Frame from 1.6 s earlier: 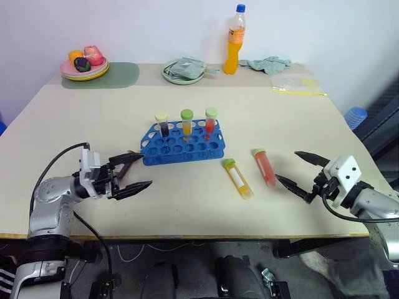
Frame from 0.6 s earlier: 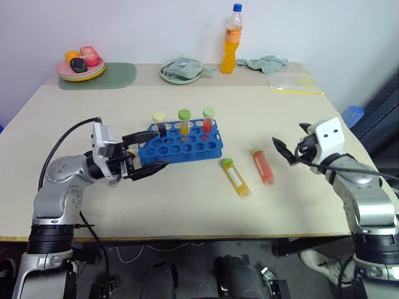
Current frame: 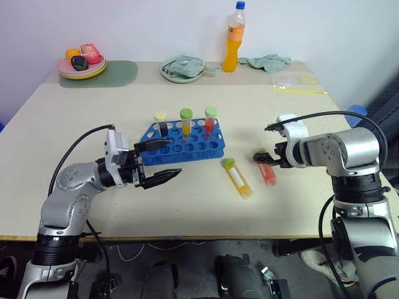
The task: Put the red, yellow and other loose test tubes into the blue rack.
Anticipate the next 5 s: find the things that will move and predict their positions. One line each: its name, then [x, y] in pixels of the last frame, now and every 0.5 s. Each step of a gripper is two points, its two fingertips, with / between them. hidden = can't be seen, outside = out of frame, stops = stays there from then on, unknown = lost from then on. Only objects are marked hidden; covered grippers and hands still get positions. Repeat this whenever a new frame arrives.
red test tube: [264, 167] [264, 167] [263, 166] [257, 152] [235, 113] [225, 119] [215, 125] [213, 138] stops
left gripper: [171, 141]/[182, 169] [172, 147]/[183, 174] [172, 152]/[183, 179] [168, 152]/[179, 179] [163, 148]/[172, 175] [162, 147]/[171, 174] [161, 145]/[171, 172] [159, 145]/[169, 171] [160, 145]/[170, 173] [168, 150]/[178, 177] [169, 154]/[179, 182]
right gripper: [253, 158]/[276, 148] [254, 162]/[276, 151] [255, 166]/[272, 153] [248, 153]/[257, 144] [225, 113]/[239, 108] [216, 119]/[229, 114] [207, 125]/[220, 120] [202, 132]/[222, 120] [219, 138]/[243, 124] [236, 160]/[258, 145] [229, 168]/[251, 154]

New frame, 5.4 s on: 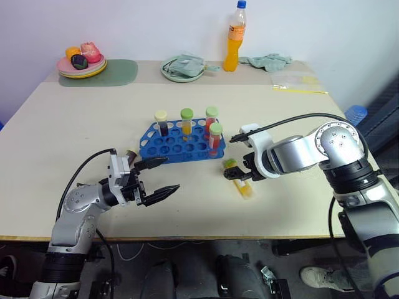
yellow test tube: [237, 178] [237, 178] [234, 173] [210, 160] [188, 141] [180, 136] [184, 138] [188, 141] stops
left gripper: [169, 158]/[180, 185] [170, 160]/[181, 187] [169, 159]/[180, 185] [164, 154]/[175, 182] [151, 153]/[160, 180] [143, 154]/[152, 181] [142, 155]/[151, 182] [142, 156]/[150, 183] [150, 156]/[159, 183] [104, 138]/[124, 150] [123, 147]/[128, 153]
right gripper: [224, 174]/[245, 162] [228, 179]/[245, 167] [230, 179]/[238, 170] [205, 169]/[214, 158] [183, 148]/[193, 139] [174, 141]/[186, 132] [174, 141]/[191, 131] [175, 141]/[196, 130] [206, 166]/[226, 144] [222, 185]/[232, 154] [208, 173]/[221, 142]

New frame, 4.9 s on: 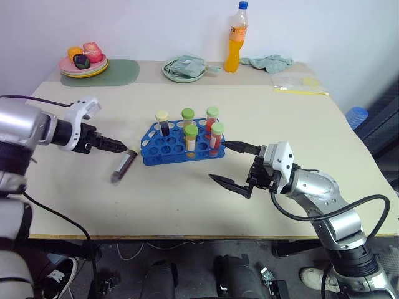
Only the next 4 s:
dark brown test tube: [124, 166] [124, 166] [121, 142] [117, 118] [143, 112] [167, 132] [171, 137] [166, 143] [165, 146]
left gripper: [122, 143]/[128, 149] [127, 160]/[131, 168] [122, 141]/[128, 146] [117, 121]/[125, 124] [141, 114]/[151, 121] [163, 132]/[174, 139] [165, 137]/[175, 145] [152, 147]/[165, 162] [136, 149]/[150, 169]
right gripper: [208, 174]/[221, 143] [208, 169]/[222, 139] [211, 167]/[226, 138] [215, 165]/[231, 137] [218, 156]/[236, 129] [220, 152]/[239, 127] [225, 152]/[245, 128] [234, 165]/[253, 142] [246, 178]/[264, 155]

